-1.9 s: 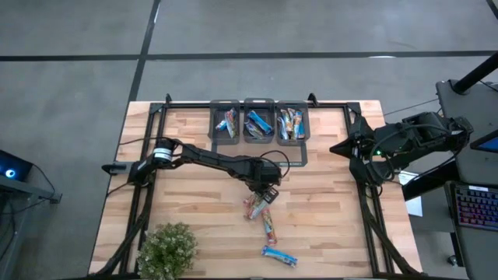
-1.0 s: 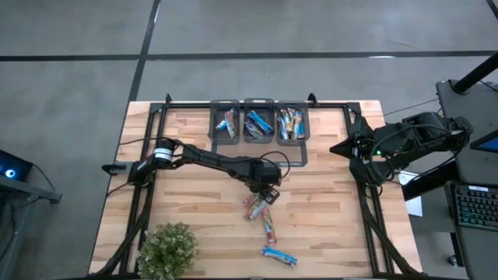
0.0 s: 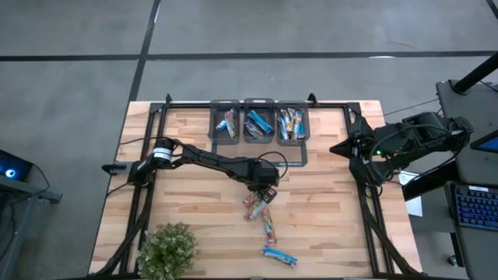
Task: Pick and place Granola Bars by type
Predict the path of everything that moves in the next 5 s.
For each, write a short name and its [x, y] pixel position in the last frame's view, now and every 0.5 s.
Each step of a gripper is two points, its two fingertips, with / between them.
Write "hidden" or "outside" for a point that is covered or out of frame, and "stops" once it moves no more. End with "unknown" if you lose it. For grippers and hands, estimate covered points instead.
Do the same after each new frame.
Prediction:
red granola bar: [252, 197] [252, 197] [252, 197] [252, 197] [250, 197] [249, 198] [248, 195] [247, 188] [240, 151] [229, 125] [224, 126]
robot's left gripper: [256, 186]/[262, 191] [258, 187]/[263, 192] [255, 190]/[261, 195] [254, 191]/[258, 195] [252, 192]/[254, 194] [253, 191]/[255, 193] [253, 190]/[254, 192] [252, 183]/[254, 184] [246, 141]/[248, 142] [230, 111]/[232, 111] [225, 115]/[227, 115]

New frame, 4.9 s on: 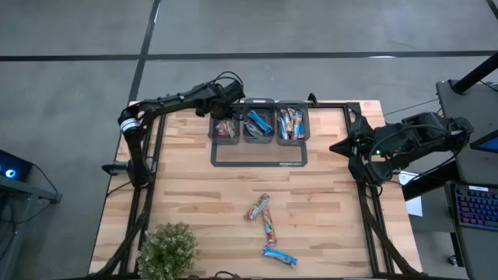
robot's left gripper: [224, 115]/[226, 116] [223, 115]/[226, 116] [227, 122]/[233, 123] [241, 143]/[246, 146] [253, 187]/[254, 194] [255, 193]/[257, 201] [258, 196]/[262, 206] [264, 195]/[269, 203] [264, 195]/[269, 203] [265, 192]/[270, 200] [262, 200]/[268, 207]
robot's right gripper: [329, 149]/[329, 149] [329, 149]/[329, 149] [329, 149]/[329, 149] [329, 150]/[329, 150] [327, 150]/[327, 150] [325, 153]/[325, 153] [323, 155]/[323, 155] [322, 155]/[322, 155] [321, 156]/[321, 156] [320, 163]/[320, 163] [320, 163]/[320, 163]

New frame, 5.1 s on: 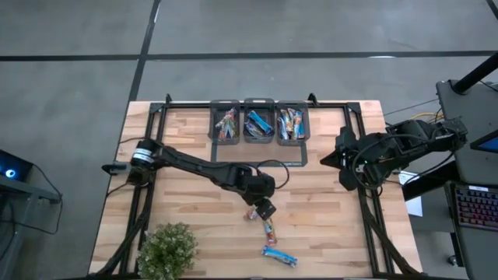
robot's left gripper: [262, 203]/[268, 209] [262, 199]/[268, 206] [260, 191]/[267, 198] [258, 195]/[264, 202] [256, 197]/[262, 204] [258, 195]/[264, 202] [258, 198]/[264, 205] [257, 198]/[263, 205] [256, 198]/[256, 199] [246, 188]/[246, 188] [227, 181]/[227, 182]
robot's right gripper: [320, 163]/[320, 163] [320, 163]/[320, 163] [320, 163]/[320, 163] [320, 163]/[320, 163] [320, 163]/[320, 163] [320, 163]/[320, 163] [320, 163]/[320, 163] [320, 163]/[320, 163] [319, 163]/[319, 163] [297, 185]/[297, 185] [280, 207]/[281, 207]

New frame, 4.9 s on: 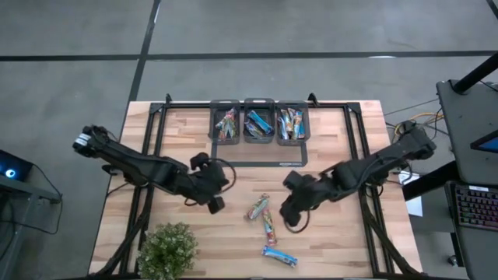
orange multicolored granola bar: [268, 226] [268, 226] [268, 226] [268, 226] [268, 226] [268, 226] [268, 226] [269, 223] [269, 216] [265, 191] [256, 162]
robot's left gripper: [228, 182]/[228, 182] [219, 178]/[219, 178] [218, 179]/[218, 179] [218, 179]/[218, 179] [215, 178]/[215, 178] [214, 178]/[214, 178] [214, 178]/[214, 178] [214, 178]/[214, 178] [214, 178]/[214, 178] [209, 167]/[209, 167] [206, 166]/[206, 166]
robot's right gripper: [283, 205]/[283, 205] [264, 220]/[271, 215] [260, 230]/[273, 223] [264, 231]/[276, 225] [266, 231]/[277, 226] [261, 232]/[271, 228] [263, 230]/[270, 227] [267, 228]/[270, 227] [269, 222]/[271, 221] [262, 195]/[264, 194] [246, 153]/[248, 152]

